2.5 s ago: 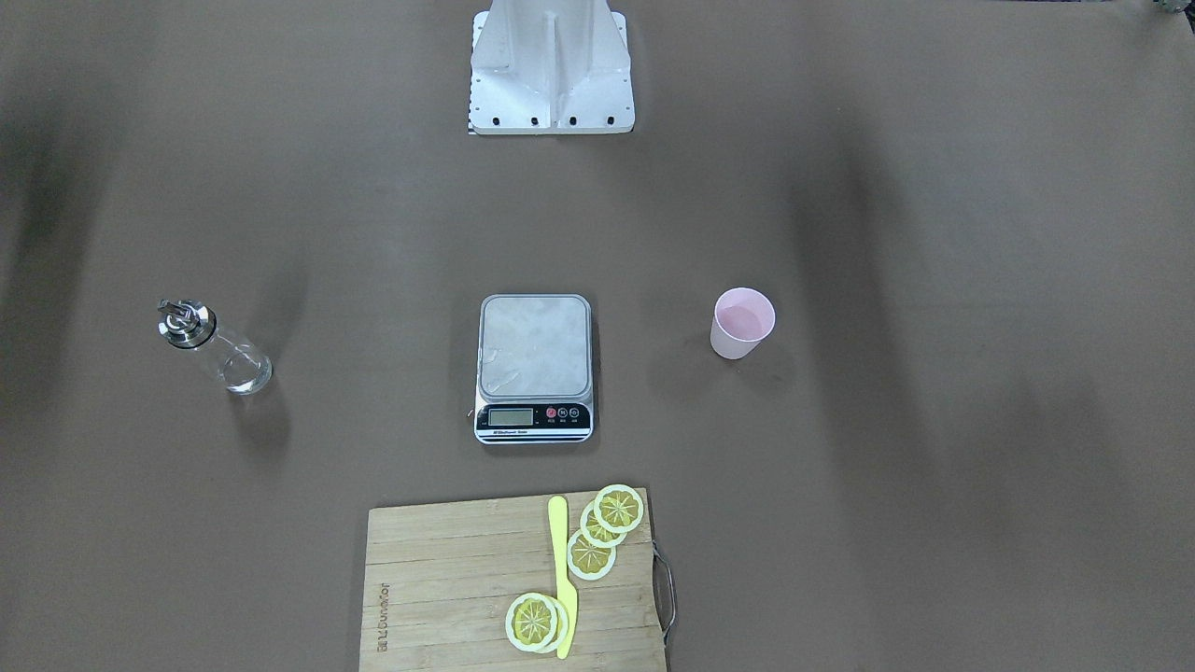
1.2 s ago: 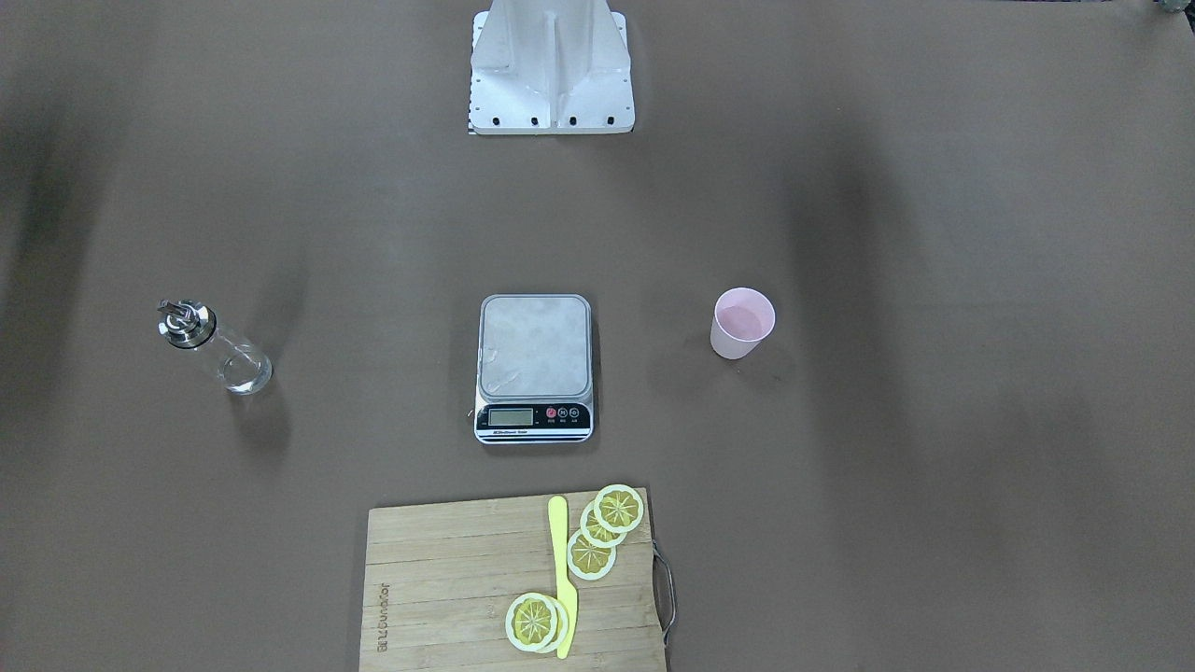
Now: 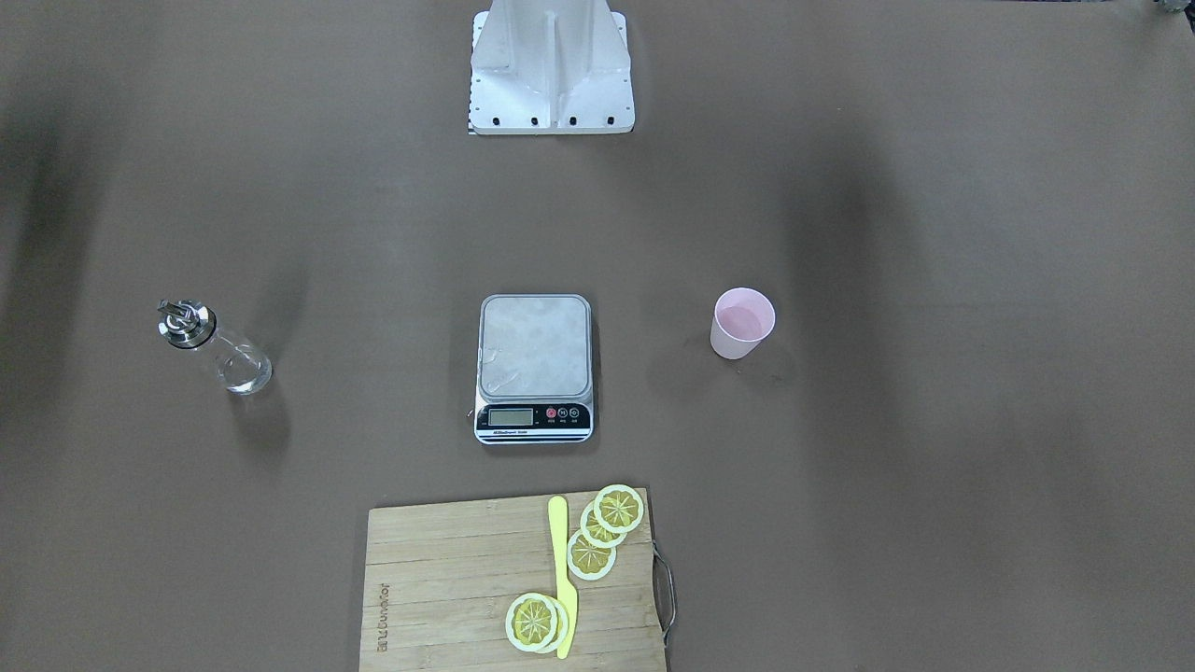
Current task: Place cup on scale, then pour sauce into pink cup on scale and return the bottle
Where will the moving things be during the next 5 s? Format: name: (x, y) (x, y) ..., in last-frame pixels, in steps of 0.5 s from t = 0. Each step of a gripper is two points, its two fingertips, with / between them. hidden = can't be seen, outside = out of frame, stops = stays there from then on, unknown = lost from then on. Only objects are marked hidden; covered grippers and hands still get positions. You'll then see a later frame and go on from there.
pink plastic cup: (741, 323) (741, 323) (741, 323) (741, 323) (741, 323) (741, 323) (741, 323) (741, 323) (741, 323) (735, 310) (722, 299)
robot's left gripper: outside outside outside (1161, 255)/(1093, 262) (984, 273)/(922, 285) (858, 289)/(799, 304) (807, 294)/(749, 308) (800, 298)/(744, 312) (789, 313)/(748, 323) (763, 314)/(761, 315) (752, 292)/(750, 293)

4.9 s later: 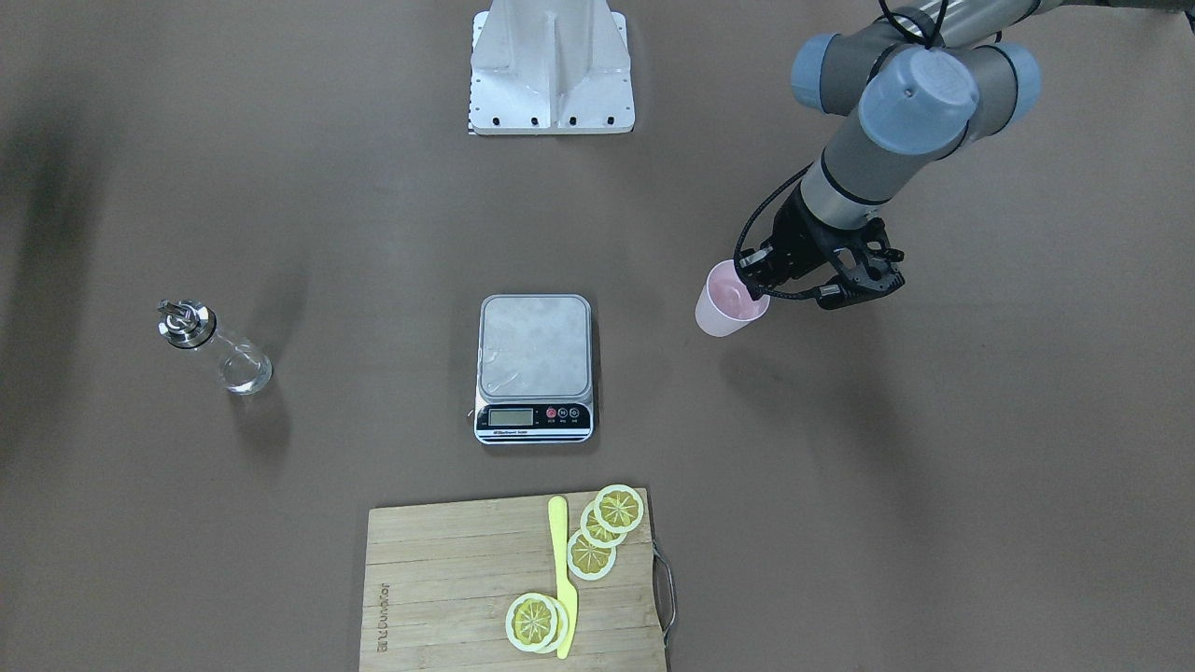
pink plastic cup: (730, 299) (655, 305) (580, 312) (543, 316) stops
robot's left gripper: (756, 293)/(754, 294) (696, 283)/(694, 283) (595, 302)/(593, 303) (566, 311)/(564, 312) (564, 309)/(562, 310) (573, 301)/(548, 309) (618, 273)/(551, 290) (685, 267)/(619, 283) (764, 254)/(694, 269) (883, 235)/(806, 244) (957, 242)/(878, 252)
robot's right gripper: outside outside outside outside outside outside outside outside outside (23, 158)/outside (90, 187)/(3, 214)

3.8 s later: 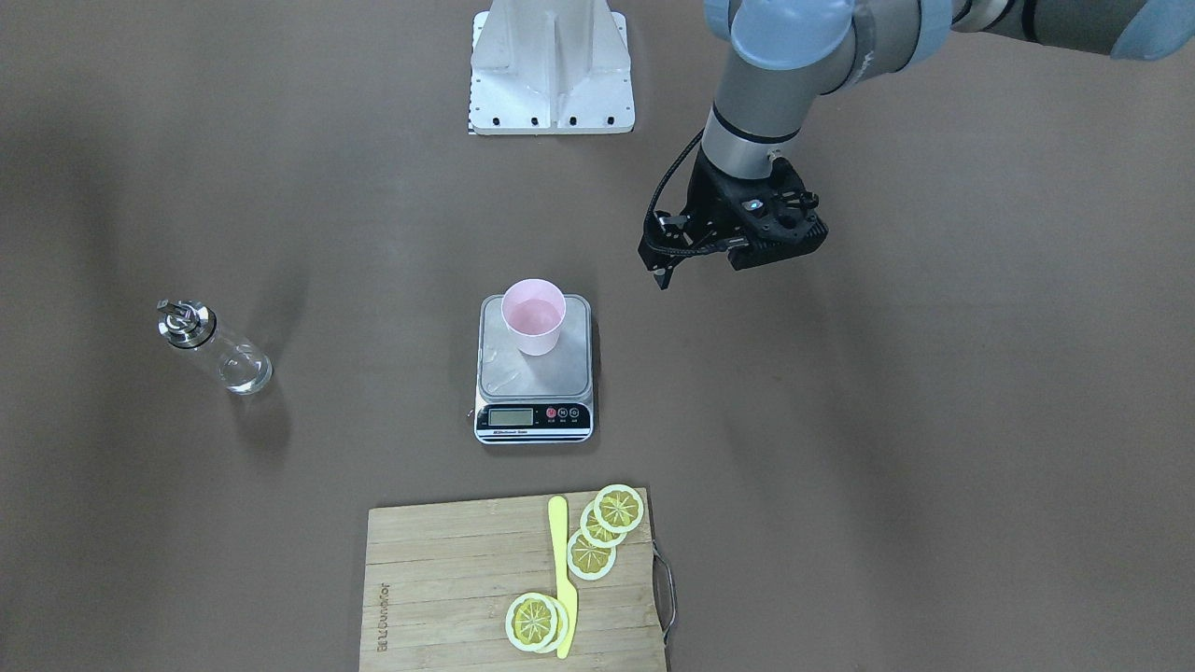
robot's left gripper: (732, 266)/(664, 282) (853, 237)/(777, 247) (934, 239)/(856, 249) (980, 246)/(901, 257) (984, 246)/(905, 257) (983, 248)/(904, 260) (980, 249)/(902, 260) (978, 250)/(899, 262) stops
robot's right gripper: outside outside (70, 182)/outside (132, 199)/(47, 225) (190, 215)/(108, 237) (201, 253)/(122, 275) (215, 272)/(136, 293) (237, 292)/(159, 314) (256, 317)/(180, 339) (265, 323)/(190, 346) (269, 336)/(194, 357)

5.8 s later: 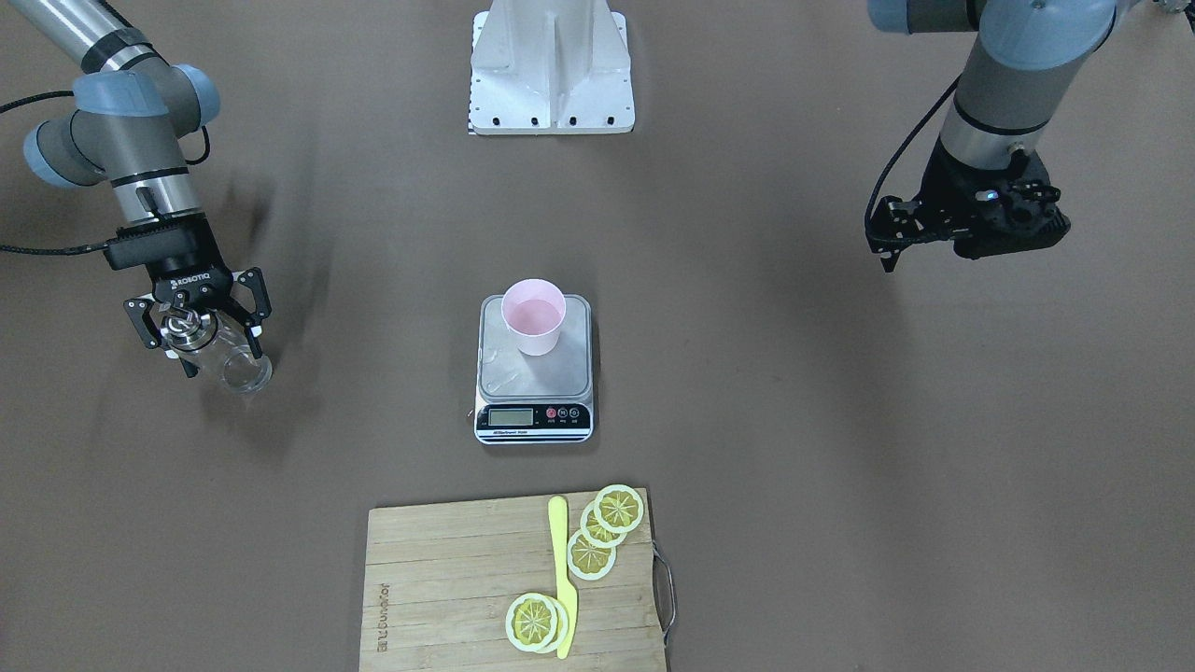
glass bottle with metal spout: (218, 349) (259, 317) (300, 285) (323, 275) (342, 270) (362, 287) (382, 316) (386, 315) stops
robot's left gripper: (969, 254)/(890, 265) (969, 253)/(890, 264) (972, 255)/(893, 265) (994, 266)/(913, 279) (1006, 286)/(927, 303) (1011, 289)/(933, 307) (1013, 291)/(936, 309) (1015, 296)/(938, 314) stops
robot's right gripper: (260, 357)/(194, 375) (260, 365)/(202, 381) (322, 314)/(256, 325) (376, 278)/(325, 282) (366, 279)/(328, 278) (372, 311)/(347, 311) (385, 336)/(369, 337) (384, 340)/(380, 340) (381, 337)/(387, 334) (381, 329)/(394, 323) (387, 332)/(391, 324)

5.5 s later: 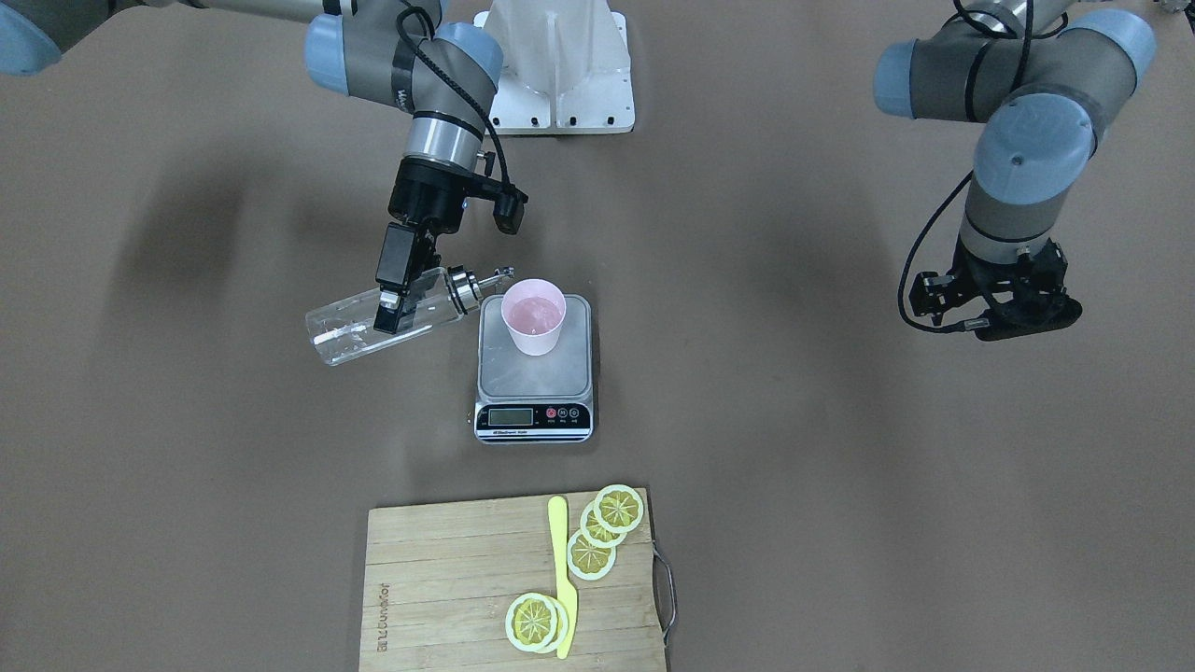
glass bottle with metal spout: (396, 315) (335, 316) (275, 317) (214, 317) (154, 357) (112, 383) (80, 399) (61, 409) stops
robot's right gripper: (398, 338)/(384, 334) (379, 321)/(340, 323) (318, 305)/(259, 308) (248, 341)/(178, 351) (192, 383)/(123, 397) (133, 411)/(68, 425) (105, 420)/(43, 432) (98, 426)/(40, 440) (96, 427)/(38, 440) (101, 419)/(24, 437) (92, 401)/(10, 421)

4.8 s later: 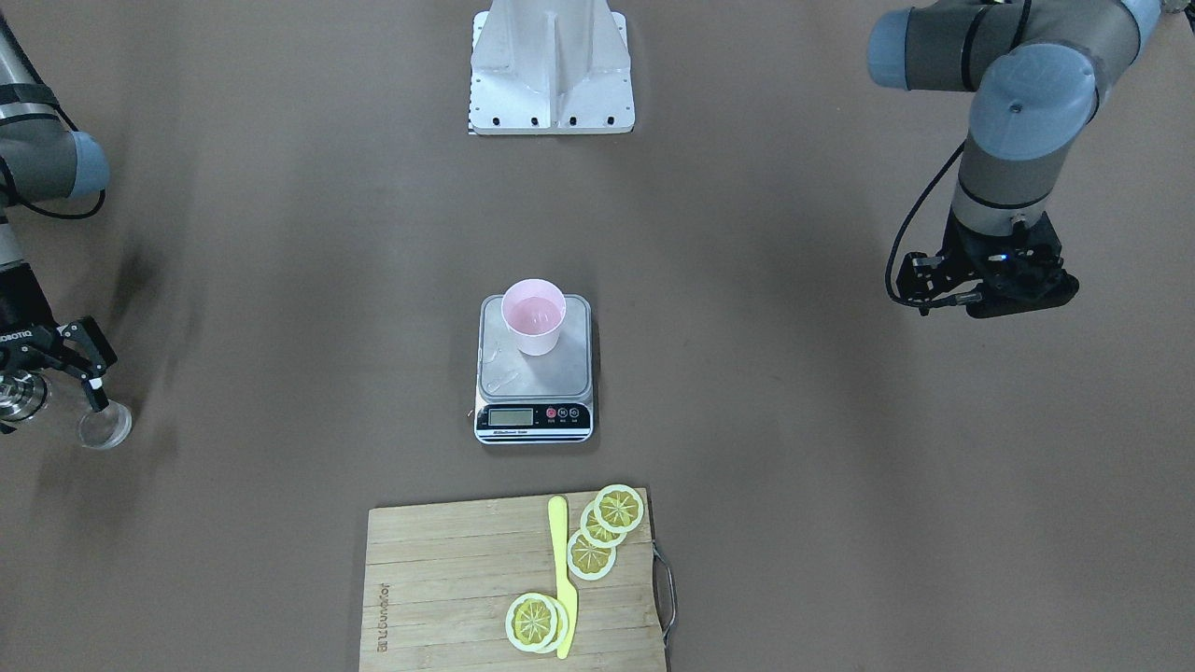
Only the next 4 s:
robot's left gripper: (1007, 295)/(927, 308) (1007, 294)/(927, 307) (1007, 294)/(928, 308) (1007, 294)/(927, 307) (1039, 296)/(955, 307) outside/(1104, 297) outside outside outside
robot's right gripper: (100, 411)/(17, 431) (88, 372)/(9, 394) (43, 330)/outside outside outside outside outside outside outside

